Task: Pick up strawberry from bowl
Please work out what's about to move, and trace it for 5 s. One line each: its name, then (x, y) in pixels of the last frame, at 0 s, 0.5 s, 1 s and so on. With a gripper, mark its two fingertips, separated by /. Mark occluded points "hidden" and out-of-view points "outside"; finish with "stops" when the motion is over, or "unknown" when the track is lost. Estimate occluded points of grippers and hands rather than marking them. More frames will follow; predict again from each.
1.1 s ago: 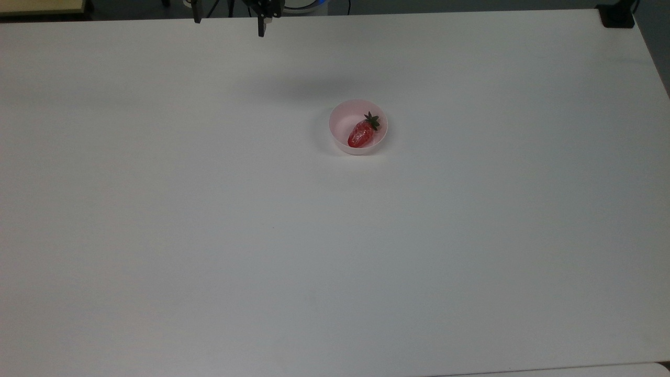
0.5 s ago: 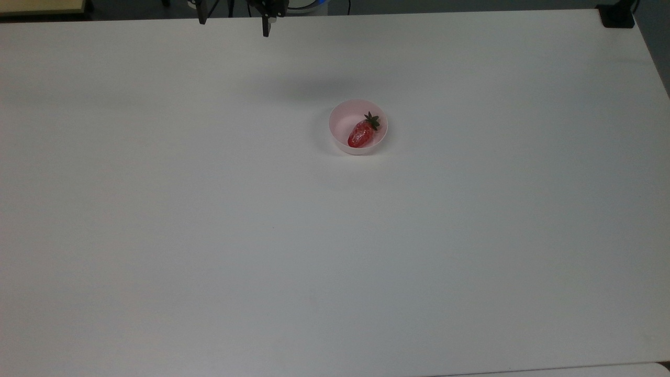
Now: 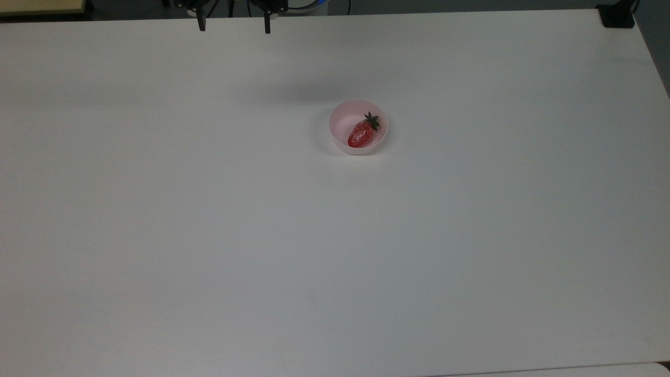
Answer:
red strawberry: (363, 131) (363, 131) (363, 131) (363, 131) (364, 132) (361, 134) (356, 131) (341, 128) (302, 141) (257, 170) (258, 174)
black two-finger gripper: (202, 30)/(267, 32) (242, 48)/(302, 48) (311, 89)/(362, 92) (331, 112)/(378, 120) (334, 123)/(377, 135) (341, 133)/(373, 142) (343, 132)/(366, 138) (328, 128)/(352, 134) (288, 143)/(314, 147) (239, 172)/(271, 173) (226, 170)/(278, 173)

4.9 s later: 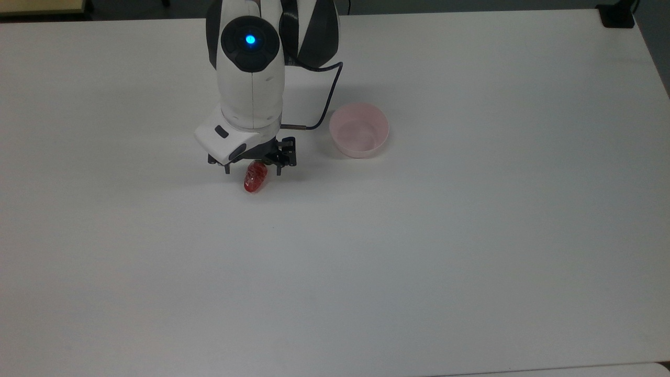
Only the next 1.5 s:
black two-finger gripper: (227, 173)/(278, 175) (218, 148)/(273, 156) (217, 83)/(276, 95) (211, 31)/(274, 47)

